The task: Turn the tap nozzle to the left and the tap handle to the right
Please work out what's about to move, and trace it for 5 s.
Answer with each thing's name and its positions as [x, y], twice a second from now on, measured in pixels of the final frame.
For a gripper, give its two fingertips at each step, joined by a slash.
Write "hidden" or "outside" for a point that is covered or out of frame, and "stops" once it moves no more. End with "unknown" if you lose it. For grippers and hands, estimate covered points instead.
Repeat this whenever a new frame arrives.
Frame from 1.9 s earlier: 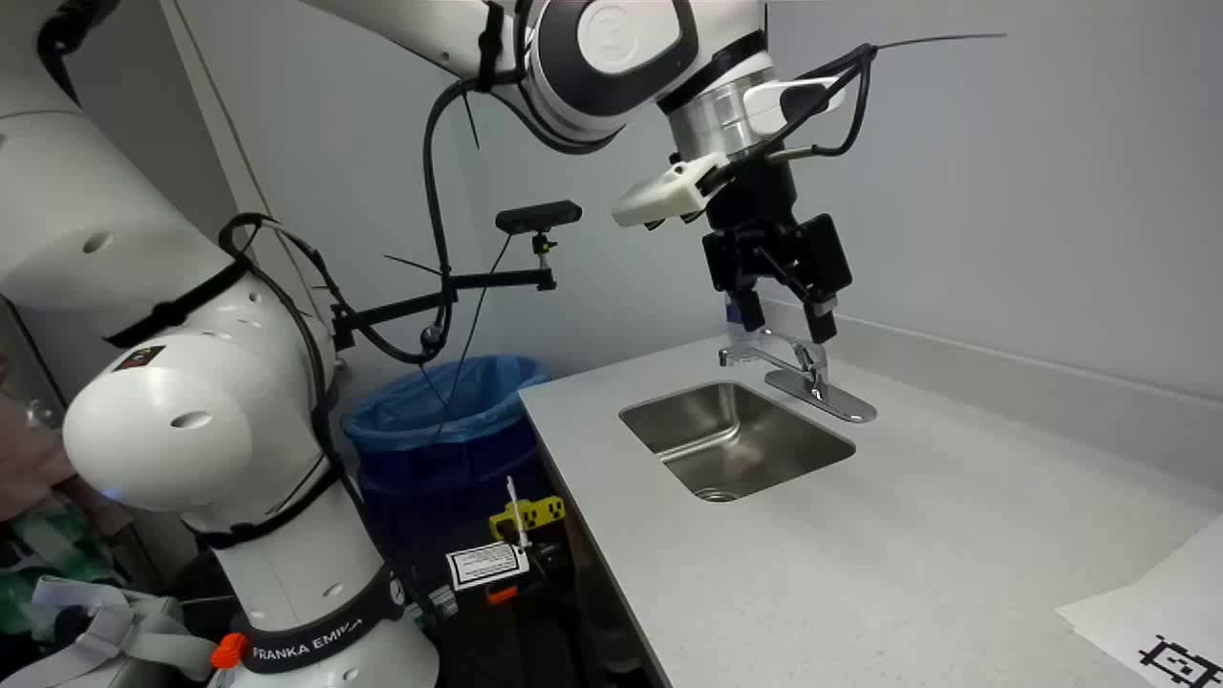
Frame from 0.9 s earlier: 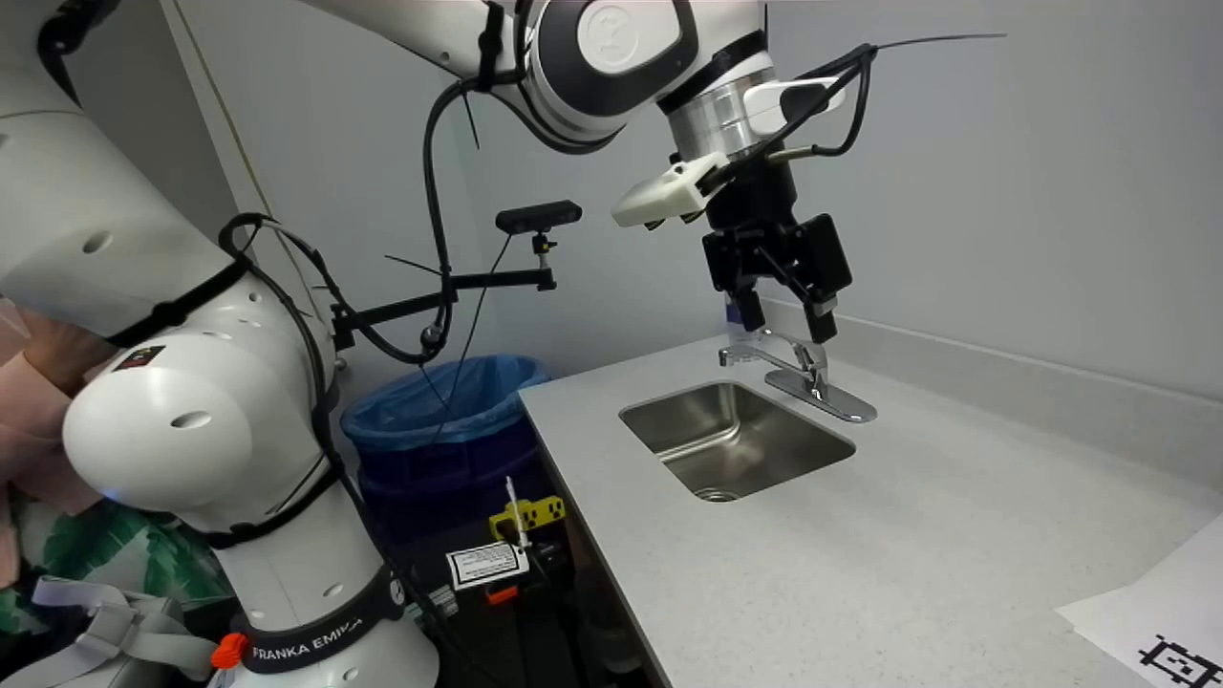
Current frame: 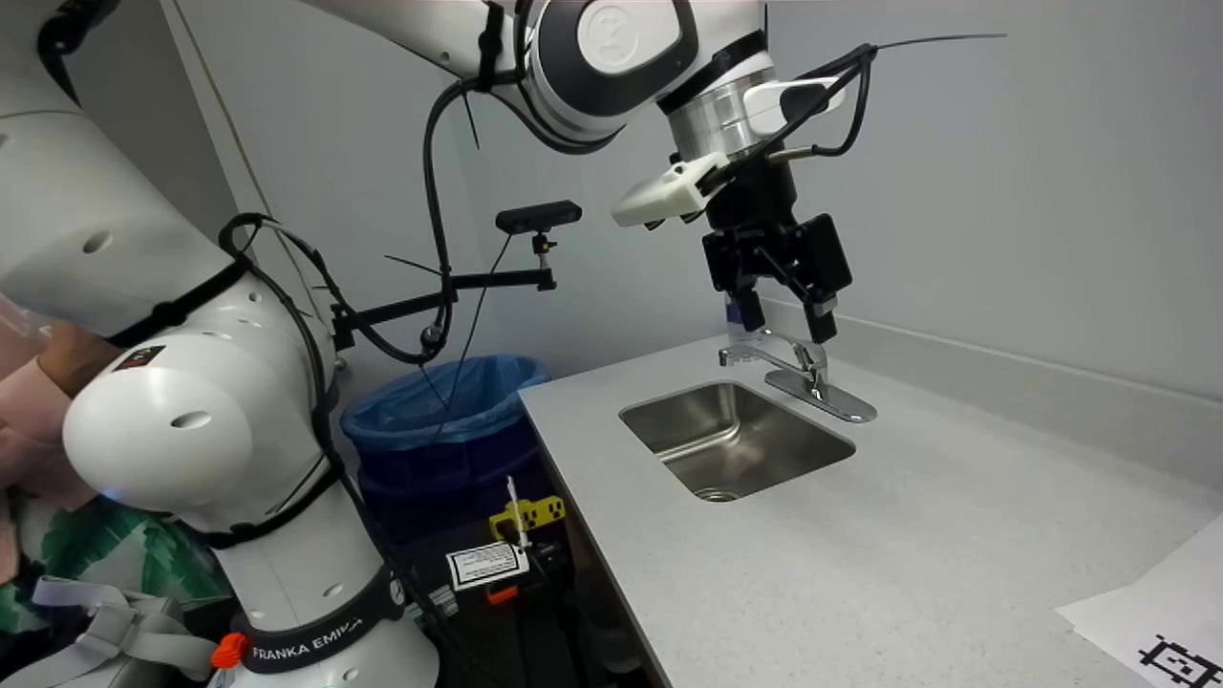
gripper: [825, 338]/[759, 329] [825, 338]/[759, 329] [823, 338]/[758, 329] [819, 339]/[752, 330] [818, 340]/[752, 330] [819, 339]/[752, 330] [818, 338]/[748, 330] [818, 337]/[747, 330] [818, 338]/[747, 330] [821, 335]/[744, 332] [841, 308]/[763, 308]

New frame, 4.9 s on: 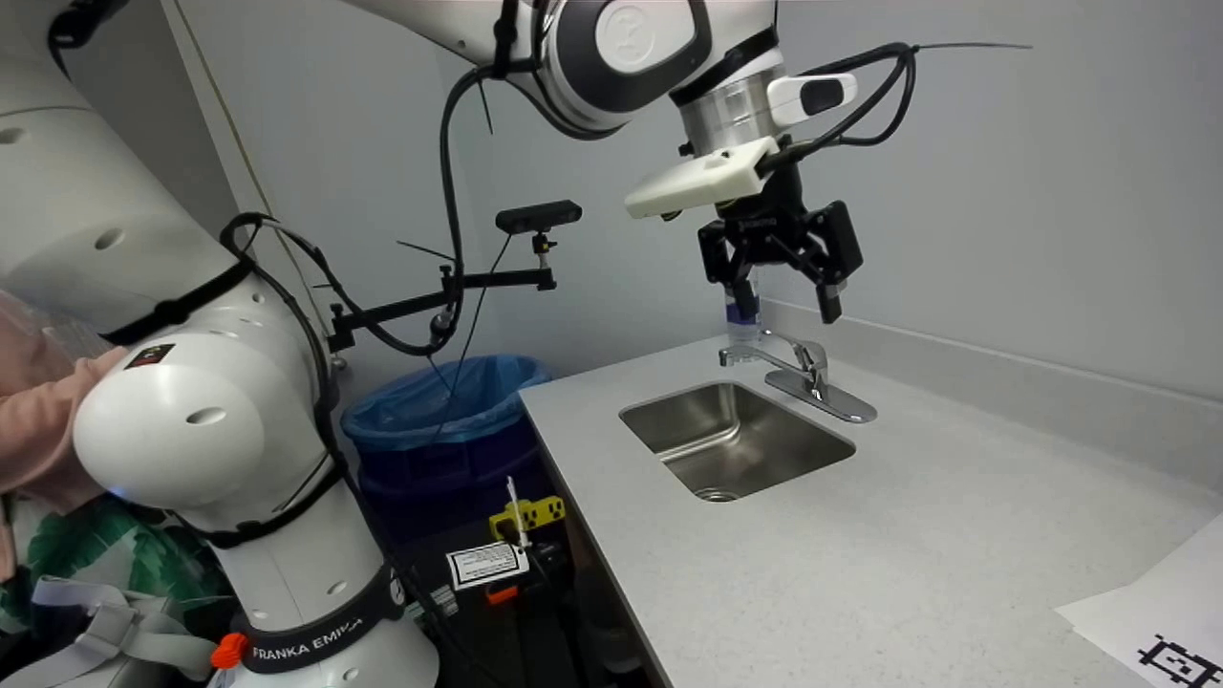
gripper: [830, 320]/[753, 318] [893, 278]/[819, 282] [901, 278]/[826, 283] [887, 280]/[813, 285] [831, 284]/[768, 289] [808, 291]/[750, 296] [805, 313]/[750, 316] [803, 342]/[748, 343] [809, 362]/[752, 363] stops

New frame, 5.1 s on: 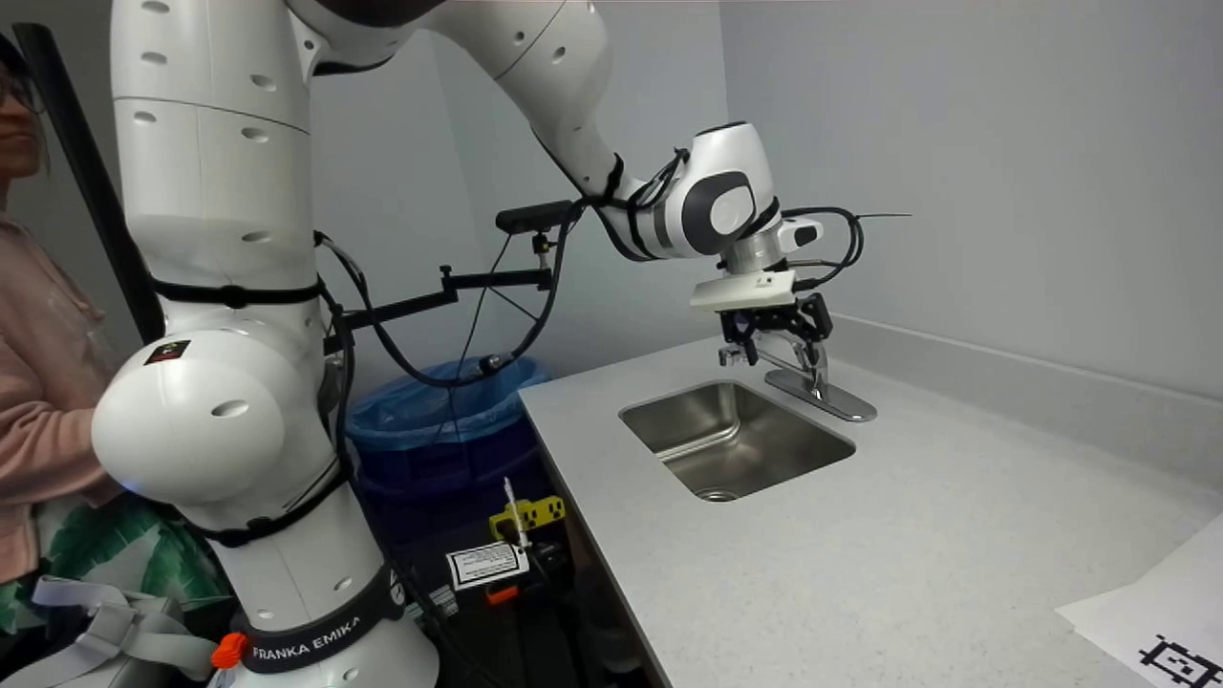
gripper: [813, 361]/[756, 363] [805, 358]/[750, 361] [780, 351]/[728, 354] [766, 348]/[718, 352] [766, 344]/[719, 348] [766, 344]/[719, 347] [758, 353]/[711, 354] [761, 355]/[712, 356] [789, 334]/[736, 338] [817, 301]/[765, 313] [819, 301]/[769, 312]

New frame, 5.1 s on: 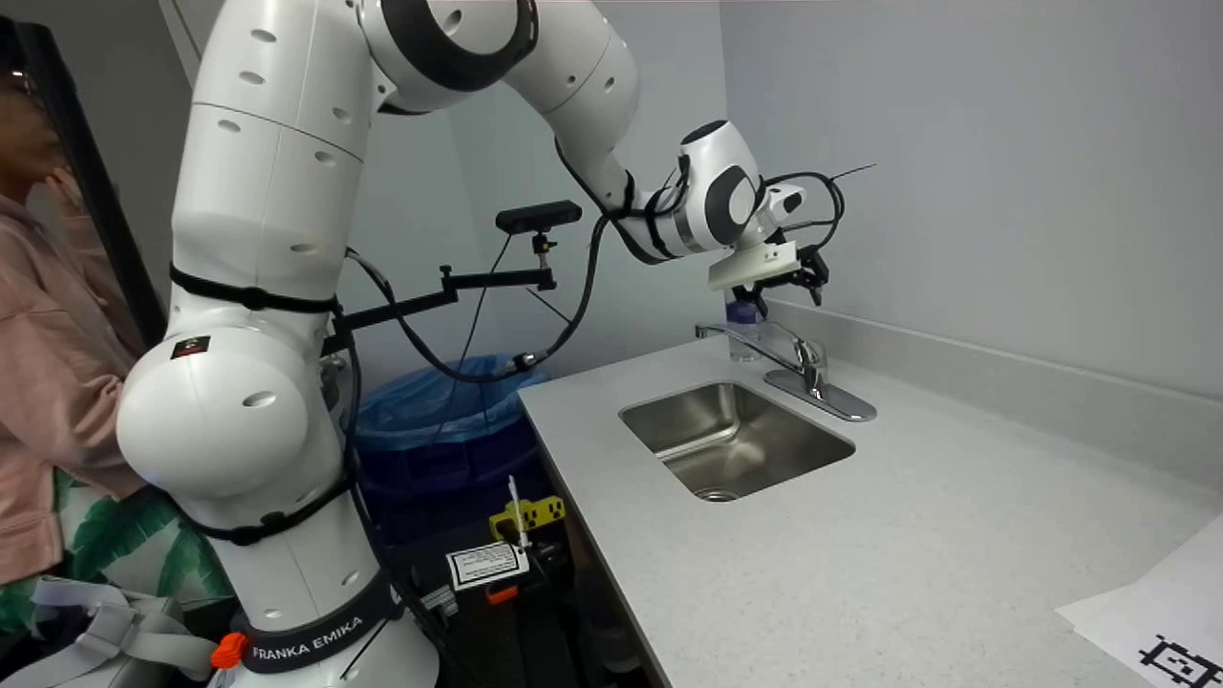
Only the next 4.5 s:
gripper: [816, 302]/[767, 313] [817, 314]/[767, 324] [825, 345]/[774, 352] [828, 359]/[776, 365] [815, 331]/[764, 338] [810, 299]/[758, 307] [785, 297]/[732, 300] [767, 294]/[713, 293] stops

